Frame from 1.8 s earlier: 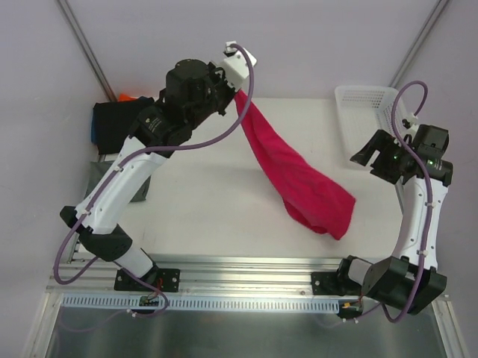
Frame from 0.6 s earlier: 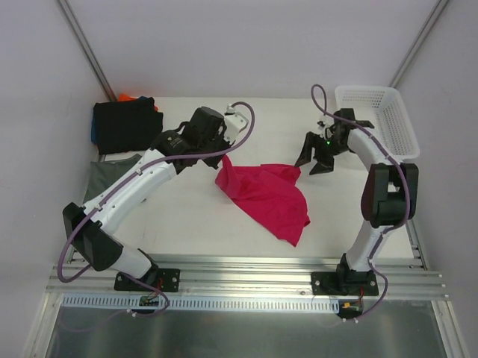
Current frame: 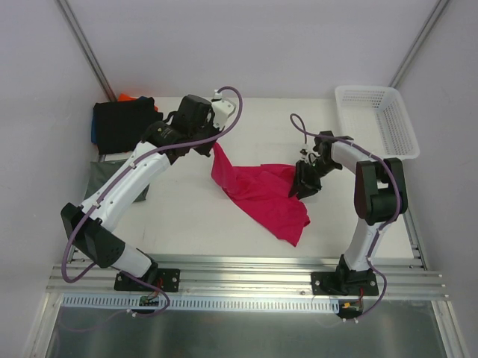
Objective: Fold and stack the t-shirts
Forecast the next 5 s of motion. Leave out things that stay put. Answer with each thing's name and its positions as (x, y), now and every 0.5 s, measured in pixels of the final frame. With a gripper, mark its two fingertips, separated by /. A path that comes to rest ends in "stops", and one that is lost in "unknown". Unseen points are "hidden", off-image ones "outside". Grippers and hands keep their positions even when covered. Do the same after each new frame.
red t-shirt: (266, 195) (272, 176) (270, 192) (271, 203) (271, 203) (271, 202) (270, 202) (270, 196) (272, 182) (272, 185) (272, 186)
robot's left gripper: (211, 144)/(211, 144) (211, 138)/(212, 138) (208, 131)/(208, 131) (208, 131)/(208, 131) (207, 130)/(208, 130) (205, 129)/(206, 130) stops
robot's right gripper: (289, 196)/(295, 199) (293, 145)/(293, 145) (271, 230)/(282, 231) (268, 193)/(281, 195) (271, 214)/(282, 215) (267, 208)/(276, 209) (269, 215)/(275, 215) (270, 211)/(270, 211) (288, 167)/(288, 167) (249, 200)/(253, 199) (269, 204)/(281, 201)

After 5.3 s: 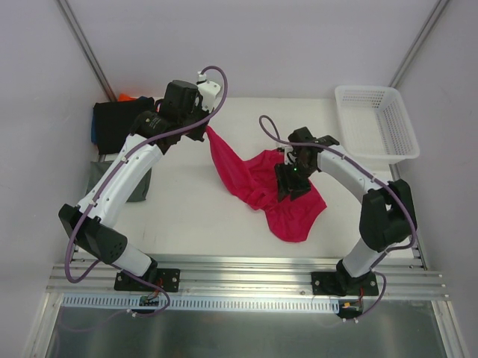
red t-shirt: (272, 186) (272, 186) (272, 186) (272, 186) (271, 184) (271, 172) (269, 145) (264, 134) (269, 148) (286, 151) (298, 139)
robot's left gripper: (203, 128)/(204, 129) (203, 128)/(204, 129) (203, 128)/(204, 129) (203, 128)/(204, 129) (203, 128)/(204, 128) (198, 120)/(199, 120) (191, 72)/(192, 72) (167, 76)/(168, 76) (147, 75)/(149, 76) (171, 74)/(172, 75) (152, 74)/(153, 75)
robot's right gripper: (279, 201)/(290, 199) (283, 189)/(293, 189) (278, 189)/(286, 189) (276, 191)/(277, 191) (277, 185)/(277, 185) (302, 144)/(302, 144) (334, 95)/(334, 95) (370, 90)/(370, 90) (419, 96)/(419, 96) (405, 68)/(405, 68) (460, 100)/(460, 100)

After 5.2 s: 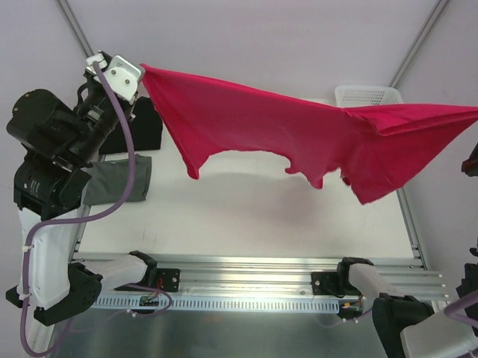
red t-shirt: (302, 134) (275, 143) (256, 153) (250, 153) (261, 156) (289, 162) (284, 174) (262, 188) (260, 187) (257, 181) (240, 174)
robot's left gripper: (139, 65)/(140, 66) (157, 59)/(158, 60) (174, 96)/(174, 97) (173, 97)/(174, 97) (176, 99)/(177, 99) (152, 101)/(153, 101) (172, 98)/(173, 99) (184, 132)/(184, 132) (183, 114)/(184, 115) (170, 136)/(171, 137) (123, 65)/(124, 66)
robot's right gripper: outside (449, 46)/(449, 46) (345, 96)/(345, 96) (337, 101)/(337, 101) (349, 102)/(349, 102) (459, 129)/(459, 129) (440, 81)/(440, 81) (329, 137)/(329, 137) (331, 111)/(331, 111) (352, 147)/(352, 147) (424, 96)/(424, 96)

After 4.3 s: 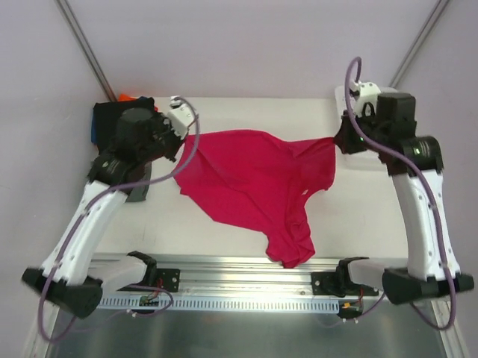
red t-shirt: (263, 183) (246, 177) (229, 170) (207, 171) (204, 172) (270, 161) (203, 187) (215, 187) (276, 189) (264, 202) (263, 196)
robot's left gripper: (184, 136)/(184, 137) (138, 90)/(139, 91) (132, 60)/(133, 61) (112, 80)/(113, 80) (250, 82)/(251, 82) (203, 100)/(204, 101) (208, 119)/(209, 120) (246, 109)/(246, 110) (298, 130)/(298, 131) (236, 116)/(236, 117) (262, 100)/(262, 101)
robot's right gripper: (335, 140)/(335, 140) (424, 107)/(424, 107) (407, 82)/(407, 82) (402, 125)/(429, 126) (388, 133)/(412, 149) (407, 124)/(421, 146) (338, 158)/(355, 173) (339, 153)/(353, 168) (378, 135)/(386, 156) (377, 135)/(384, 157) (375, 137)/(382, 159)

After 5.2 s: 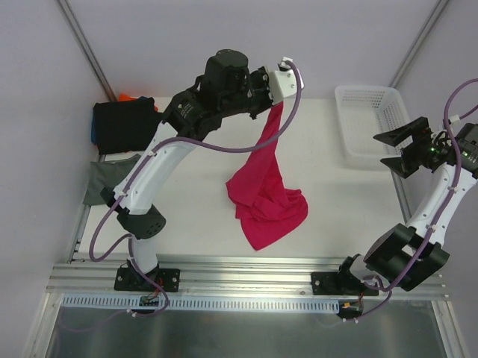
red t-shirt: (265, 191) (269, 190) (270, 187) (264, 172) (257, 183) (292, 172) (279, 159) (244, 164) (218, 183) (213, 170) (210, 164)
robot's left gripper: (277, 93)/(277, 94) (281, 40)/(281, 41) (207, 127)/(208, 128) (250, 49)/(251, 50) (203, 139)/(203, 139) (290, 49)/(291, 50) (215, 113)/(216, 114) (206, 57)/(207, 58) (271, 103)/(271, 103) (176, 86)/(176, 87) (192, 104)/(192, 104)
robot's right gripper: (375, 137)/(382, 159) (374, 137)/(380, 159) (374, 137)/(380, 159) (371, 141)/(378, 163) (369, 144)/(375, 166) (364, 149)/(371, 170) (364, 149)/(371, 170) (368, 140)/(373, 161) (384, 149)/(403, 170) (378, 155)/(396, 175) (351, 155)/(366, 172)

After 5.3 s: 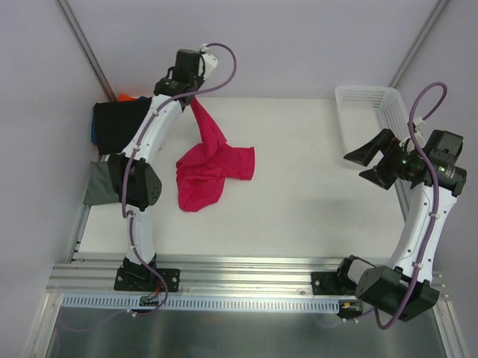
red t-shirt: (210, 163) (206, 166) (208, 168) (214, 168) (250, 169) (250, 167) (247, 164) stops
robot's left gripper: (179, 87)/(179, 88) (176, 138)/(176, 139) (172, 164)/(173, 164) (180, 169)/(180, 170) (229, 184)/(229, 185) (221, 156)/(222, 156) (197, 129)/(198, 129) (198, 131)/(199, 131) (198, 132)/(199, 132) (197, 131)/(198, 131) (189, 123)/(190, 123)
robot's right gripper: (346, 157)/(360, 173) (345, 156)/(359, 172) (347, 155)/(360, 172) (351, 151)/(365, 168) (350, 145)/(363, 162) (321, 146)/(335, 157) (291, 140)/(303, 138) (279, 156)/(288, 153) (264, 157)/(273, 153) (268, 160)/(269, 159) (284, 134)/(284, 134)

